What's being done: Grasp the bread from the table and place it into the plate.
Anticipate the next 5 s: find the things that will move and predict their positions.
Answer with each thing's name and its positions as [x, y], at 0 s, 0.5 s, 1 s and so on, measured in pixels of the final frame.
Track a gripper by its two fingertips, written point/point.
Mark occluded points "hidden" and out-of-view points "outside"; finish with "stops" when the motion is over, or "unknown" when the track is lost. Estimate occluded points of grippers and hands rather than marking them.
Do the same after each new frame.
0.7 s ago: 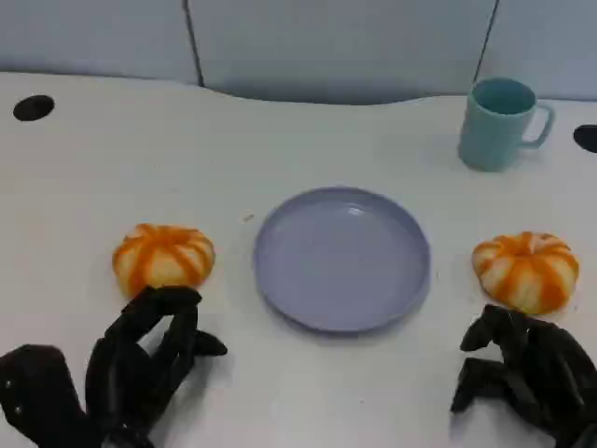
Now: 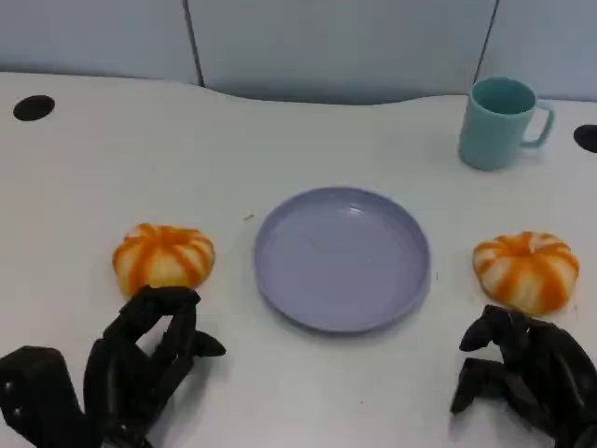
orange striped bread roll: [163, 260] [163, 260] [163, 260] [163, 260] [163, 260] [163, 260] [163, 260] [163, 260] [161, 258] [158, 252] [172, 231]
left gripper: [224, 352]/[199, 298] [210, 338]/[201, 263] [195, 323]/[202, 229] [181, 309]/[204, 194] [180, 301]/[213, 207] [179, 294]/[219, 219] [176, 292]/[212, 225] [174, 289]/[204, 231] [172, 288]/[199, 234] [172, 286]/[195, 234] [186, 267]/[204, 219]
right gripper: [452, 412]/[461, 348] [450, 411]/[458, 348] [447, 410]/[455, 348] [445, 409]/[452, 347] [444, 409]/[452, 348] [445, 411]/[453, 350] [448, 417]/[457, 356] [451, 424]/[460, 362] stops

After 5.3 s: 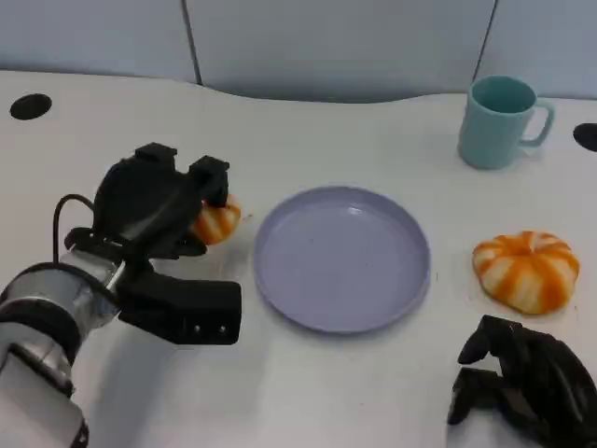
orange striped bread roll: [192, 211] [295, 188] [339, 220] [337, 237] [333, 273] stops
left gripper: [205, 249]/[220, 203] [302, 233]/[322, 187] [340, 262]/[367, 220] [337, 273]/[366, 237] [336, 279]/[383, 217] [322, 246]/[384, 165] [305, 268]/[331, 195] [287, 290]/[278, 225] [271, 314]/[241, 255] [257, 340]/[227, 283] [243, 367]/[214, 312]
right gripper: [450, 423]/[459, 361] [448, 425]/[456, 363] [446, 429]/[454, 366] [443, 434]/[451, 371] [441, 435]/[450, 371] [440, 434]/[449, 371] [440, 434]/[448, 371] [440, 434]/[448, 371] [441, 432]/[450, 369] [446, 426]/[454, 363] [451, 421]/[459, 358]

